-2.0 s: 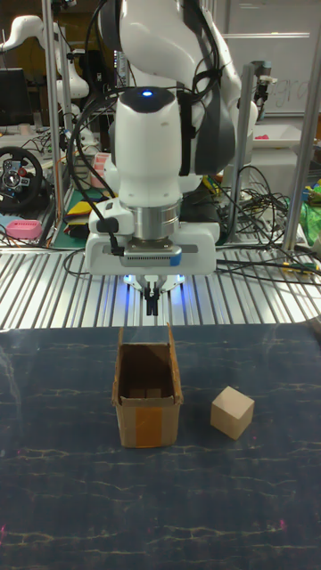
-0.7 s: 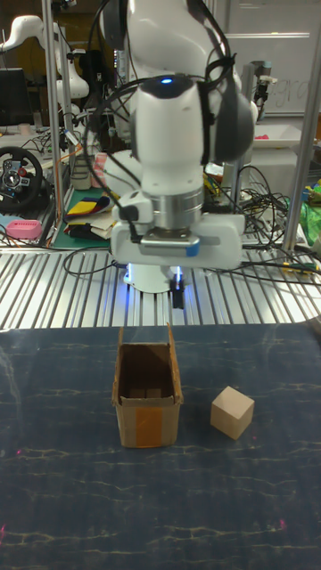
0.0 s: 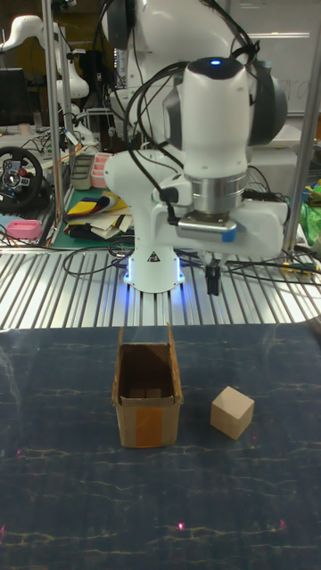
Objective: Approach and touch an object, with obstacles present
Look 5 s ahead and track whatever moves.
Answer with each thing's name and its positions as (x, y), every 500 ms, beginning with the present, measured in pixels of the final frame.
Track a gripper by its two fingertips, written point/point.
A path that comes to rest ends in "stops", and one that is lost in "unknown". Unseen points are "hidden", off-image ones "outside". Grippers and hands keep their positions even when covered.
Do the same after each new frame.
robot gripper: (211, 293)/(216, 294) (212, 295)/(218, 295) (213, 295)/(219, 296) (213, 295)/(219, 295) (214, 294)/(220, 295) (215, 294)/(220, 295) (226, 302)/(231, 302) (237, 309)/(242, 310) (245, 319)/(250, 320) (249, 334)/(254, 335) (250, 348)/(255, 349)

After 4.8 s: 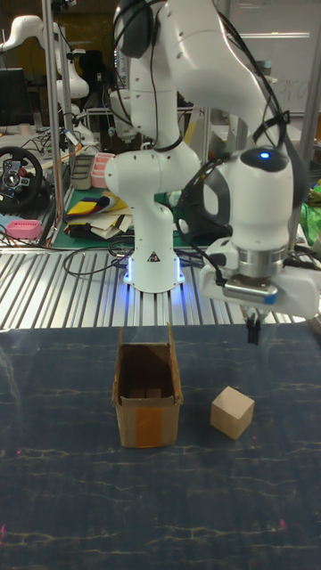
robot gripper: (251, 342)/(256, 343) (249, 356)/(254, 357) (248, 369)/(253, 370) (246, 375)/(251, 377) (244, 382)/(249, 384) (245, 382)/(250, 383) (246, 382)/(251, 383) (247, 387)/(252, 389) (248, 394)/(252, 396) (246, 399)/(250, 401) (241, 403)/(246, 405)

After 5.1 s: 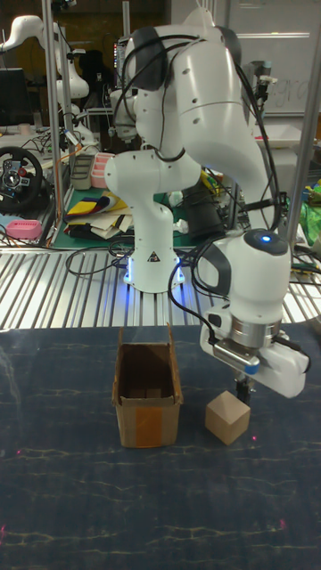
robot gripper: (240, 404)/(245, 406) (240, 403)/(245, 405) (236, 392)/(241, 394) (229, 374)/(234, 375) (222, 358)/(227, 359) (217, 352)/(222, 353) (218, 354)/(223, 354) (217, 353)/(223, 354) (212, 344)/(218, 345) (201, 324)/(206, 324) (187, 312)/(193, 313)

